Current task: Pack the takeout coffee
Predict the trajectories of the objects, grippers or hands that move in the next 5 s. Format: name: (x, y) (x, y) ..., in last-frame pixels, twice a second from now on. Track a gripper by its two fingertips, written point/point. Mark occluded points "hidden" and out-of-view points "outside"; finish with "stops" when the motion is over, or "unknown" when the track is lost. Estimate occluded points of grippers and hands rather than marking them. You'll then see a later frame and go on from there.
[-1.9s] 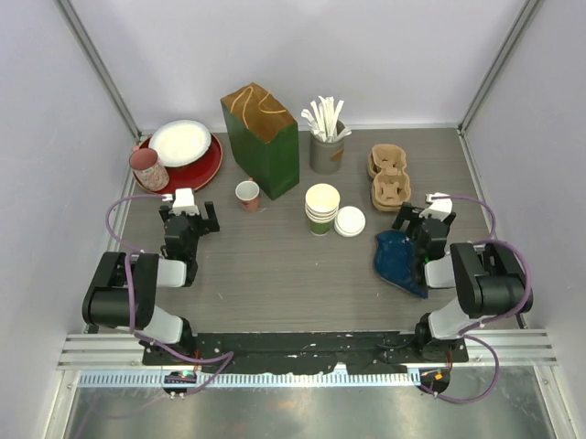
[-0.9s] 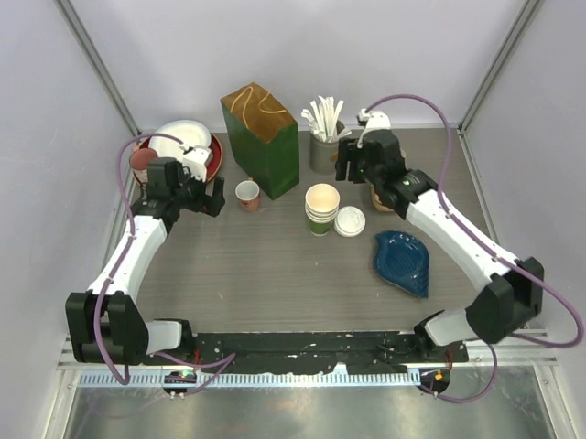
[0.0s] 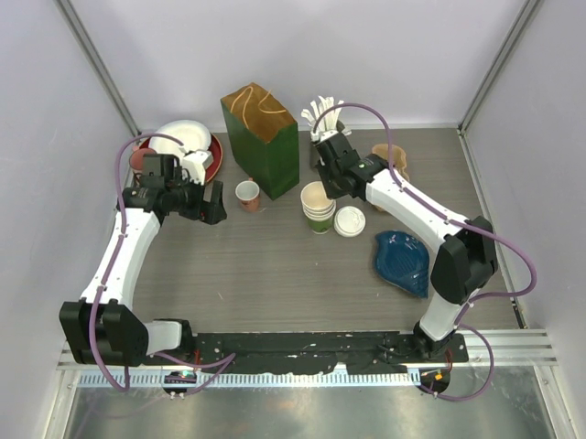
green paper cup: (317, 201) (314, 197) (315, 188) (288, 206) (252, 232) (246, 247) (245, 252) stops
green paper cup: (318, 206) (316, 203) (317, 202) (317, 201) (317, 200) (317, 199) (317, 199) (317, 199) (316, 196) (314, 186) (296, 207)
robot's left gripper: (201, 207)/(226, 215) (204, 209)/(228, 217) (206, 209)/(229, 217) (204, 202)/(229, 212) (189, 199)/(218, 205) (187, 199)/(215, 205) (188, 199)/(216, 206) (188, 201)/(217, 207) (188, 202)/(217, 208) (191, 203)/(218, 209) (193, 205)/(220, 212)
robot's right gripper: (332, 191)/(334, 191) (330, 188)/(331, 188) (330, 180)/(331, 180) (331, 152)/(332, 151) (260, 210)/(261, 210) (256, 236)/(262, 232) (291, 188)/(307, 182) (325, 184)/(339, 181) (331, 187)/(332, 187) (329, 180)/(329, 180) (322, 149)/(322, 149)

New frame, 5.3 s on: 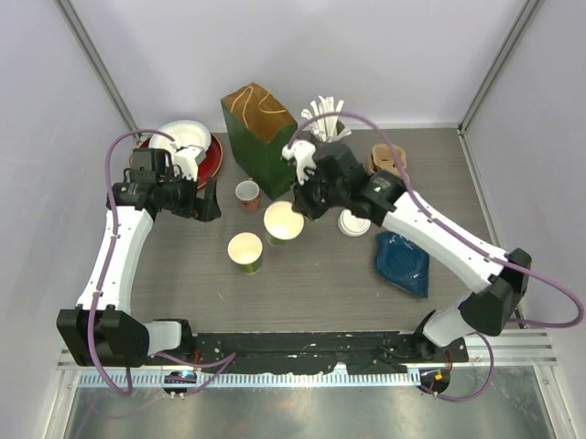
green paper cup: (283, 223) (298, 248) stops
white cup lid: (354, 219) hidden (354, 219) (354, 219) (354, 219) (353, 218) (351, 218) (354, 211) (338, 202) (286, 213) (246, 238)
robot's left gripper: (193, 206)/(220, 213) (194, 206)/(220, 213) (194, 206)/(220, 213) (194, 206)/(221, 213) (194, 206)/(221, 213) (194, 206)/(221, 214) (194, 206)/(221, 214) (195, 207)/(221, 214) (195, 207)/(221, 214) (185, 222)/(213, 231) (178, 223)/(207, 232)
robot's right gripper: (297, 207)/(297, 207) (311, 237)/(311, 237) (308, 227)/(326, 215) (360, 207)/(369, 206) (365, 209)/(374, 208) (364, 217)/(370, 216) (365, 217)/(365, 217) (368, 209)/(368, 209) (367, 195)/(367, 195) (287, 205)/(287, 205) (258, 229)/(258, 229)

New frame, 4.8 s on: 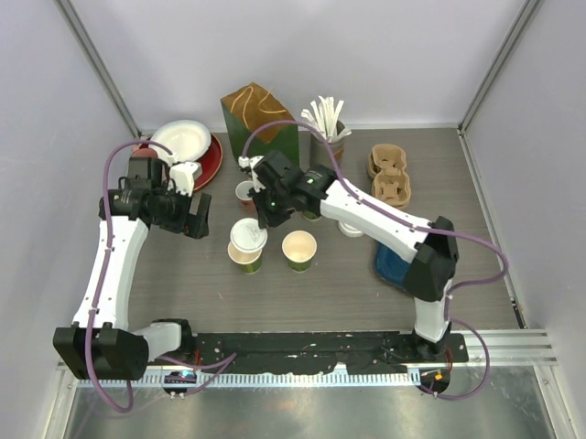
white cup lid: (248, 235) (244, 241) (244, 245) (244, 246) (244, 248) (244, 250) (244, 250) (244, 250) (243, 250) stops
robot's left gripper: (179, 223)/(208, 232) (178, 223)/(207, 232) (178, 222)/(207, 232) (179, 222)/(207, 232) (179, 222)/(207, 232) (185, 225)/(212, 235) (209, 233)/(218, 236) (231, 240)/(231, 240) (234, 249)/(234, 249) (233, 248)/(234, 248) (233, 257)/(233, 257)
robot's right gripper: (263, 225)/(263, 225) (255, 230)/(255, 230) (257, 237)/(257, 237) (255, 235)/(255, 235) (257, 238)/(257, 238) (255, 241)/(257, 239) (251, 242)/(262, 234) (250, 236)/(250, 236) (247, 251)/(247, 251) (243, 249)/(243, 249) (242, 252)/(242, 252)

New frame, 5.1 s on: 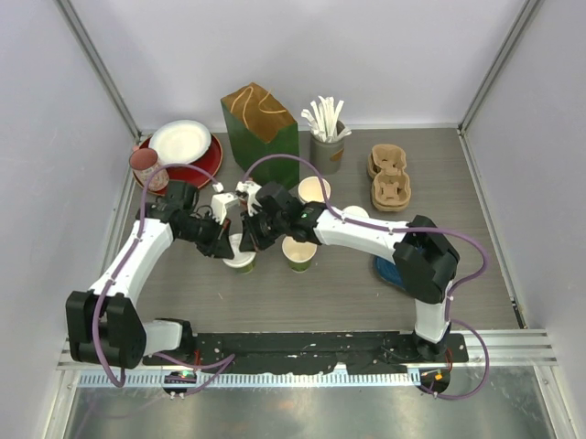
green paper cup: (240, 253) (239, 254) (236, 237) (236, 236) stops
white cup lid: (239, 251) (238, 250) (234, 233) (235, 231) (235, 230) stops
robot's left gripper: (234, 256)/(234, 256) (232, 243)/(232, 243) (222, 239)/(223, 239) (221, 237)/(221, 237) (214, 230)/(214, 230) (214, 230)/(214, 230) (206, 226)/(222, 232) stops
robot's right gripper: (242, 250)/(242, 250) (238, 240)/(238, 240) (244, 265)/(244, 265) (234, 247)/(234, 247) (236, 233)/(236, 233) (230, 226)/(230, 226) (299, 173)/(314, 170) (351, 223)/(366, 220) (343, 222)/(354, 214) (343, 226)/(350, 219) (345, 227)/(351, 221)

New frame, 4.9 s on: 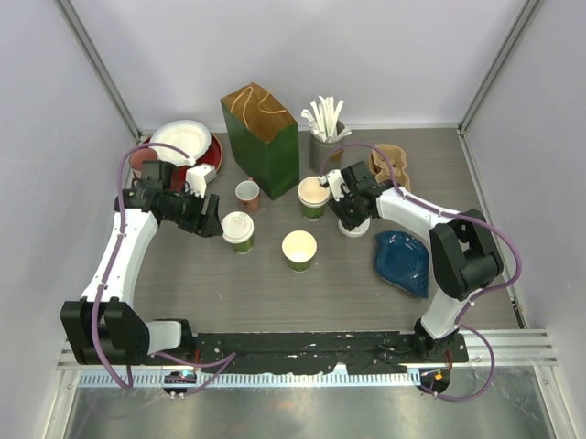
white cup lid: (353, 221) (355, 222) (357, 221) (358, 220) hidden hidden hidden hidden hidden (309, 235) (303, 242)
robot's right gripper: (345, 227)/(352, 221) (345, 232)/(347, 230) (349, 230)/(349, 230) (344, 228)/(353, 221) (345, 231)/(352, 223) (345, 230)/(351, 224) (348, 229)/(349, 228) (349, 225)/(351, 223) (333, 215)/(334, 214) (305, 242)/(306, 241) (297, 252)/(297, 251)

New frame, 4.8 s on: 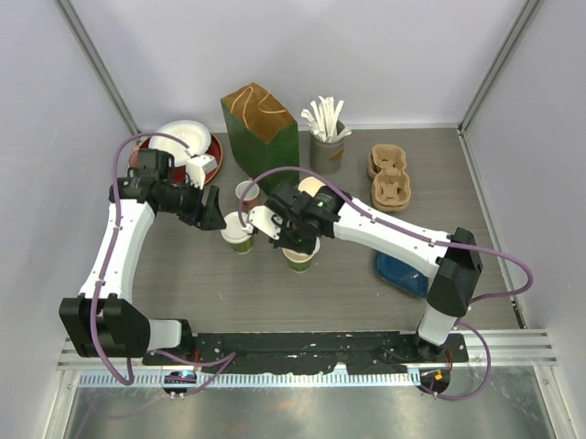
robot's left gripper: (211, 218)/(226, 225) (211, 218)/(226, 225) (211, 218)/(226, 226) (211, 218)/(226, 226) (211, 219)/(226, 226) (211, 219)/(226, 226) (211, 219)/(226, 226) (211, 219)/(226, 226) (219, 215)/(233, 223) (277, 240)/(277, 240) (289, 244)/(289, 244)
robot's right gripper: (299, 250)/(299, 248) (297, 253)/(297, 251) (295, 251)/(295, 250) (296, 249)/(297, 247) (297, 253)/(297, 252) (297, 255)/(297, 253) (296, 257)/(296, 254) (295, 261)/(296, 252) (287, 246)/(290, 238) (301, 239)/(301, 239) (301, 248)/(301, 248)

